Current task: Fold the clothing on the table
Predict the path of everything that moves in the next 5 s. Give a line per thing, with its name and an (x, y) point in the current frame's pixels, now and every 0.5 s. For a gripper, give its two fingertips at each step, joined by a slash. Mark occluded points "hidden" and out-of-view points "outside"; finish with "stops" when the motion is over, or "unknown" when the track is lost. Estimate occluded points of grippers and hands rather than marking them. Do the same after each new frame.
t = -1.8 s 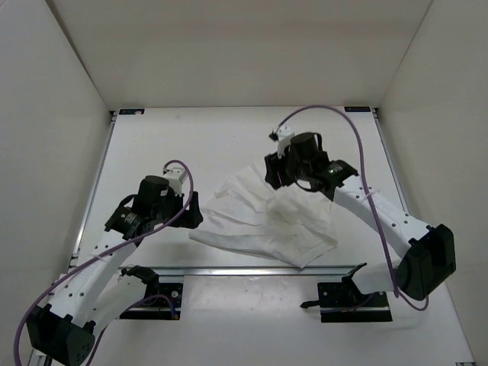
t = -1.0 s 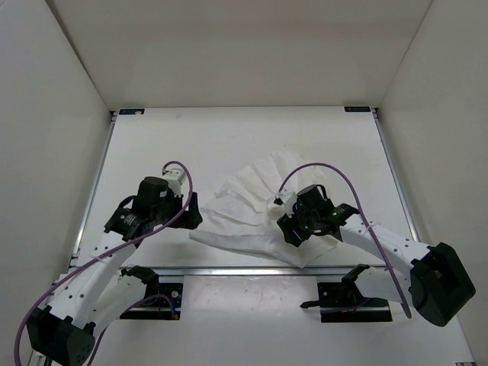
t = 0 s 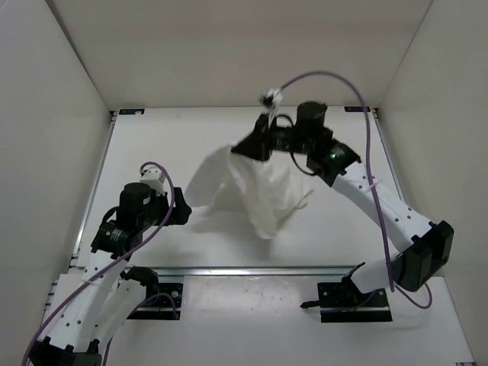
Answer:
white pleated skirt: (249, 185) (233, 195) (245, 207) (244, 206) (243, 204) (245, 162) (249, 165) (249, 201) stops
left gripper: (191, 210)/(186, 222) (188, 208)/(184, 220) (217, 235)/(214, 238) (224, 251)/(216, 254) (229, 252)/(223, 255) (217, 177)/(215, 181) (206, 190)/(204, 193) (212, 231)/(204, 234) (219, 240)/(207, 242) (226, 246)/(211, 248) (228, 250)/(214, 252)
right gripper: (231, 149)/(233, 152) (284, 203)/(285, 206) (291, 232)/(292, 235) (293, 229)/(294, 232) (293, 227)/(294, 230) (296, 172)/(297, 175) (292, 185)/(293, 187) (293, 216)/(306, 221) (294, 224)/(306, 228) (296, 231)/(303, 234) (296, 234)/(299, 238)

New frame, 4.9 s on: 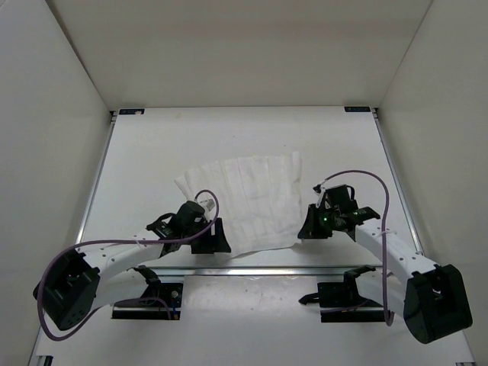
white pleated skirt: (247, 201) (245, 198) (245, 196) (244, 194) (245, 197) (248, 205) (246, 199) (245, 187) (245, 182) (245, 182) (245, 187)
left gripper: (231, 251)/(213, 252) (220, 249)/(215, 251) (214, 245)/(212, 247) (209, 239)/(207, 242) (206, 231)/(204, 234) (203, 220)/(201, 223) (205, 204)/(203, 206) (204, 177)/(196, 184) (211, 171)/(201, 178) (220, 178)/(212, 181) (215, 180)/(213, 183)
right gripper: (297, 236)/(300, 239) (292, 231)/(294, 234) (292, 228)/(293, 231) (292, 225)/(293, 228) (294, 224)/(295, 227) (297, 224)/(297, 227) (295, 200)/(295, 203) (293, 165)/(303, 172) (287, 155)/(302, 160) (281, 158)/(294, 159) (279, 165)/(281, 168)

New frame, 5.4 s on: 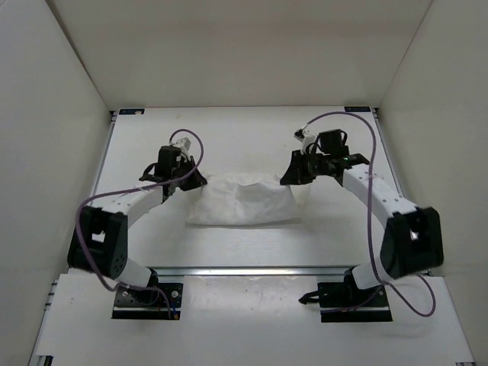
white pleated skirt: (247, 199) (247, 193) (246, 188) (246, 188) (247, 188) (247, 188) (255, 185) (256, 184) (251, 186) (249, 186) (247, 184)
left gripper: (207, 181)/(205, 185) (208, 172)/(201, 177) (208, 168)/(197, 174) (205, 194)/(197, 199) (203, 201)/(197, 206) (200, 206)/(197, 210) (218, 207)/(215, 210) (236, 207)/(234, 209) (235, 207)/(232, 209) (234, 207)/(232, 210) (233, 210)/(225, 216)
right gripper: (280, 181)/(281, 185) (287, 168)/(298, 172) (294, 163)/(311, 168) (297, 196)/(307, 204) (295, 202)/(302, 208) (293, 204)/(296, 208) (292, 186)/(294, 189) (267, 173)/(269, 176) (233, 192)/(236, 195) (226, 196)/(229, 198) (241, 184)/(253, 189)

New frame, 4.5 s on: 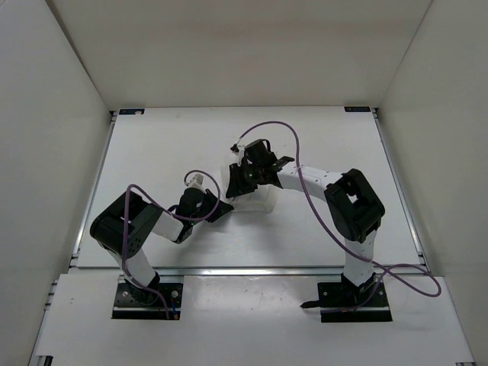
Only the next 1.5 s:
left gripper: (234, 207)/(232, 210) (233, 210)/(225, 216) (227, 209)/(213, 218) (215, 205)/(193, 213)
right gripper: (226, 196)/(229, 198) (242, 183)/(253, 188) (253, 177)/(269, 184) (259, 180)/(275, 187)

